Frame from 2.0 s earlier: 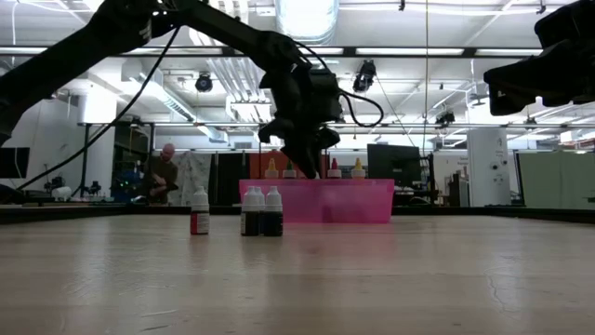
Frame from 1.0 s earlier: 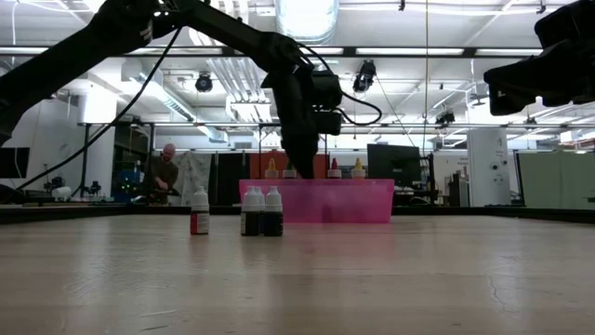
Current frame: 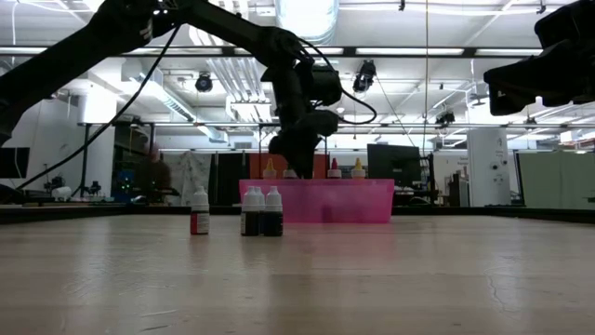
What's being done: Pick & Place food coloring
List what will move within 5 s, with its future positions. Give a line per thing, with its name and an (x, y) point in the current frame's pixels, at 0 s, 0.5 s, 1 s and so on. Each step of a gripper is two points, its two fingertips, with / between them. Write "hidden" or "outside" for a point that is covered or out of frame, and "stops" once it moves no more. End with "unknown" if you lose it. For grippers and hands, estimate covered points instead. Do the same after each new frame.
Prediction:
robot's left gripper: (310, 181)/(311, 180) (306, 182)/(308, 182) (306, 187)/(311, 186) (306, 190)/(312, 189) (315, 199)/(320, 197) (315, 198)/(321, 197) (317, 198)/(322, 197) stops

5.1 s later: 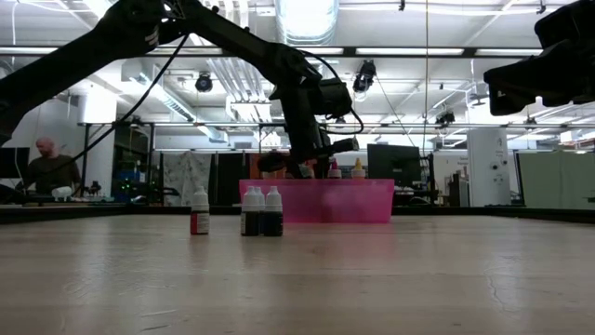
robot's left gripper: (321, 198)/(326, 197) (321, 199)/(327, 197) (320, 199)/(328, 197) (320, 199)/(328, 197) (319, 199)/(328, 197) (318, 197)/(327, 195) (315, 188)/(323, 187) (316, 148)/(324, 145) (302, 102)/(307, 98) (276, 75)/(279, 69) (260, 95)/(266, 88)

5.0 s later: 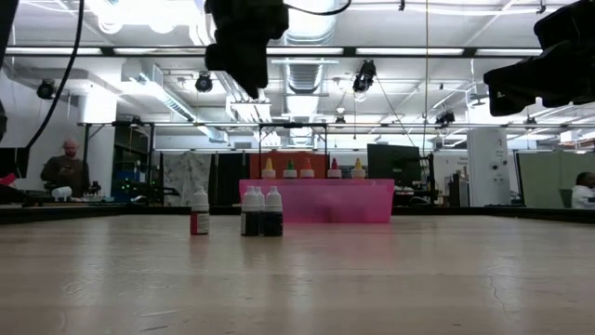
robot's left gripper: (260, 95)/(266, 88) (251, 98)/(261, 83) (262, 88)/(263, 86) (256, 99)/(269, 85) (255, 101)/(271, 85) (257, 98)/(268, 85) (263, 92)/(263, 92) (266, 91)/(267, 90) (258, 107)/(276, 92) (250, 110)/(266, 87) (226, 119)/(213, 93)

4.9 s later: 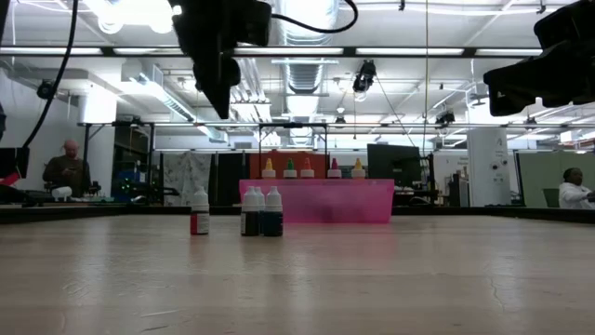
red food coloring bottle: (200, 212) (200, 212) (200, 212) (200, 212) (200, 212) (200, 212) (200, 212) (200, 212) (200, 212) (202, 210) (229, 162)
robot's left gripper: (232, 115)/(223, 88) (218, 133)/(198, 113) (225, 162)/(207, 147) (227, 193)/(209, 186) (222, 217)/(202, 216) (220, 220)/(201, 219) (218, 220)/(206, 220) (223, 218)/(214, 219) (221, 219)/(213, 220) (220, 217)/(217, 218) (240, 169)/(239, 168)

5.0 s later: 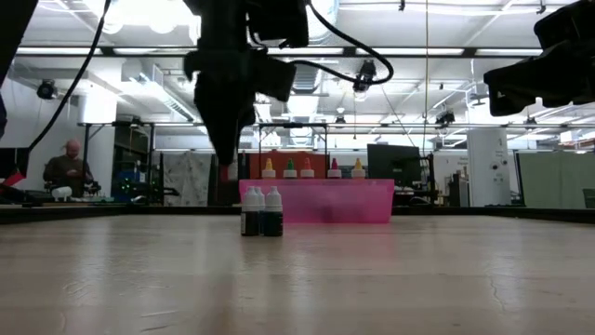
red food coloring bottle: (229, 162) (257, 133) (271, 139) (282, 159) (295, 169) (305, 176) (311, 174) (313, 182) (313, 192) (313, 199) (312, 202)
robot's left gripper: (240, 169)/(239, 168) (260, 140)/(261, 139) (271, 143)/(272, 142) (283, 164)/(285, 163) (304, 174)/(306, 173) (306, 176)/(309, 175) (313, 174)/(319, 172) (317, 181)/(323, 179) (314, 196)/(320, 195) (320, 200)/(326, 199) (319, 203)/(325, 202)

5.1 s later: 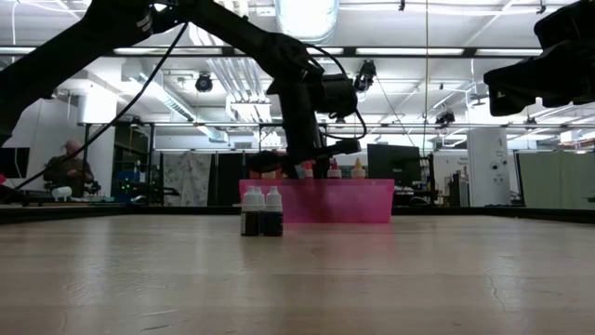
robot's left gripper: (319, 204)/(325, 202) (318, 205)/(324, 203) (317, 205)/(325, 203) (315, 205)/(327, 203) (315, 197)/(327, 194) (308, 182)/(319, 179) (288, 137)/(298, 132) (275, 119)/(284, 114) (258, 92)/(263, 85) (217, 97)/(220, 89) (216, 118)/(214, 112)

